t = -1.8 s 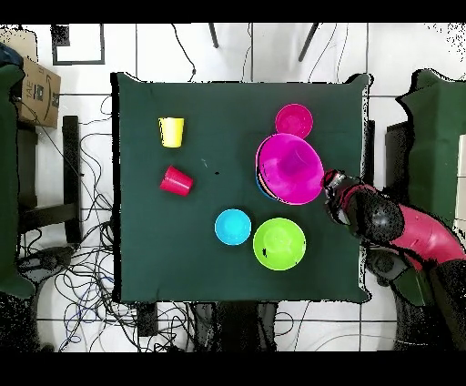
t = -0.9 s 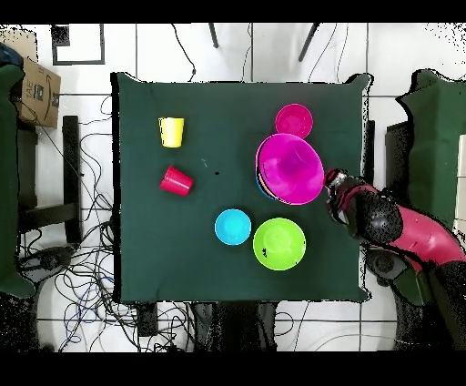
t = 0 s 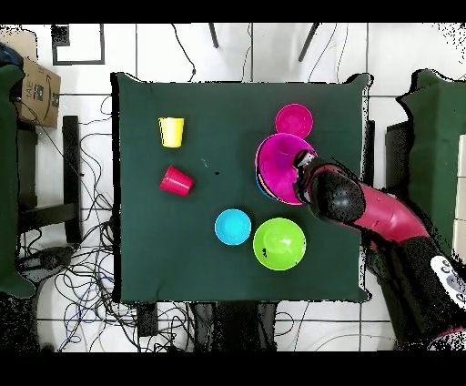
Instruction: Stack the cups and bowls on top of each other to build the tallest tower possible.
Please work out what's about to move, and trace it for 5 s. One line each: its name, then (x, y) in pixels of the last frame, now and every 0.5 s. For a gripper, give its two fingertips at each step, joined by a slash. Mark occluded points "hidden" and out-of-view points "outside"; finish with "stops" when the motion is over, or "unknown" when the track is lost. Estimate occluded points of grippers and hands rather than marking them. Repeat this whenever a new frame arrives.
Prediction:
translucent purple cup: (295, 161) (291, 148) (292, 151) (293, 155) stops
gripper: (308, 156)/(308, 156) (307, 151)/(307, 151) (309, 152)/(309, 152) (302, 151)/(302, 151) (299, 146)/(299, 146) (307, 132)/(307, 132) (310, 132)/(310, 132) (318, 139)/(318, 139) (327, 155)/(327, 155) (314, 162)/(314, 162) (312, 157)/(312, 157)

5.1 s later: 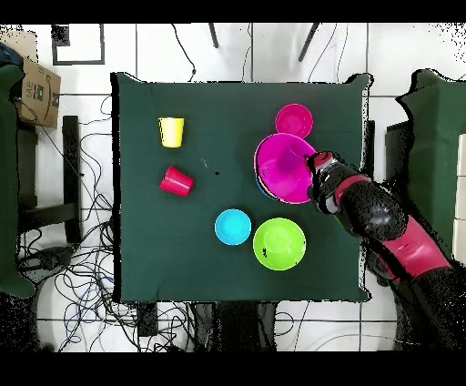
large magenta bowl: (290, 168) (290, 168) (290, 168) (290, 168) (290, 169) (290, 171) (290, 175) (290, 177) stops
translucent purple cup: (293, 157) (293, 159) (293, 159) (294, 158) (293, 157) (291, 156) (290, 155) (294, 165) (300, 179) (299, 180) (296, 182)
gripper: (311, 157)/(311, 157) (307, 156)/(307, 156) (304, 145)/(304, 145) (294, 135)/(294, 135) (289, 141)/(289, 141) (286, 174)/(286, 174) (288, 208)/(288, 208) (290, 211)/(290, 211) (291, 211)/(291, 211) (285, 195)/(285, 195) (263, 182)/(263, 182)

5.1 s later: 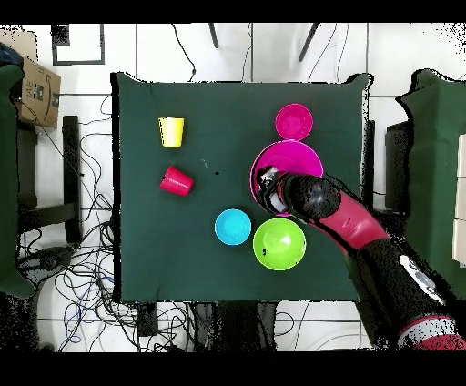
translucent purple cup: (294, 182) (286, 181) (286, 181) (286, 181) (287, 179) (284, 183) stops
gripper: (262, 181)/(262, 181) (258, 177)/(258, 177) (258, 177)/(258, 177) (259, 180)/(259, 180) (276, 191)/(276, 191) (320, 210)/(320, 210) (359, 210)/(359, 210) (383, 192)/(383, 192) (368, 190)/(368, 190) (338, 196)/(338, 196) (328, 187)/(328, 187)

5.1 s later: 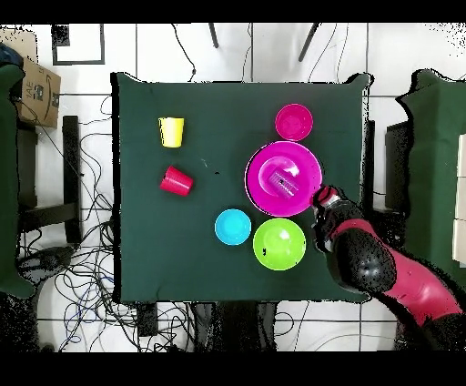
gripper: (328, 185)/(328, 185) (319, 187)/(319, 187) (314, 190)/(314, 190) (316, 189)/(316, 190) (311, 186)/(319, 196) (307, 176)/(314, 185) (294, 170)/(300, 179) (282, 164)/(287, 173) (279, 164)/(284, 173) (291, 174)/(296, 184) (310, 178)/(315, 188)

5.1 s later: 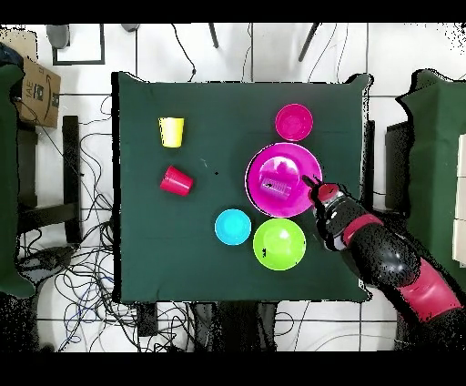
translucent purple cup: (276, 188) (276, 188) (277, 189) (278, 189) (282, 186) (285, 184) stops
gripper: (310, 178)/(316, 188) (301, 175)/(307, 185) (276, 176)/(281, 186) (257, 178)/(264, 187) (268, 176)/(276, 185) (285, 179)/(293, 188) (299, 174)/(308, 184) (326, 145)/(337, 154) (348, 128)/(359, 137) (342, 116)/(353, 125) (320, 102)/(330, 112)

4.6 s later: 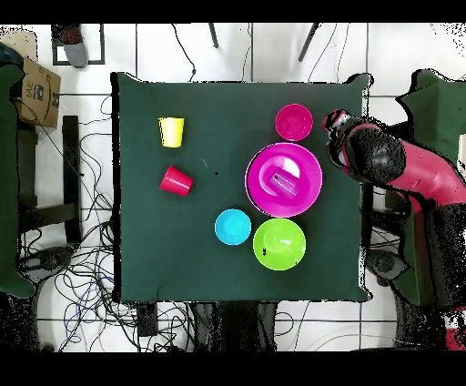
gripper: (335, 114)/(346, 123) (317, 99)/(326, 110) (308, 96)/(317, 107) (301, 109)/(310, 119) (294, 118)/(302, 128) (296, 118)/(303, 127) (296, 118)/(303, 128) (306, 121)/(313, 132) (324, 116)/(331, 128) (320, 118)/(326, 129) (304, 120)/(310, 132)

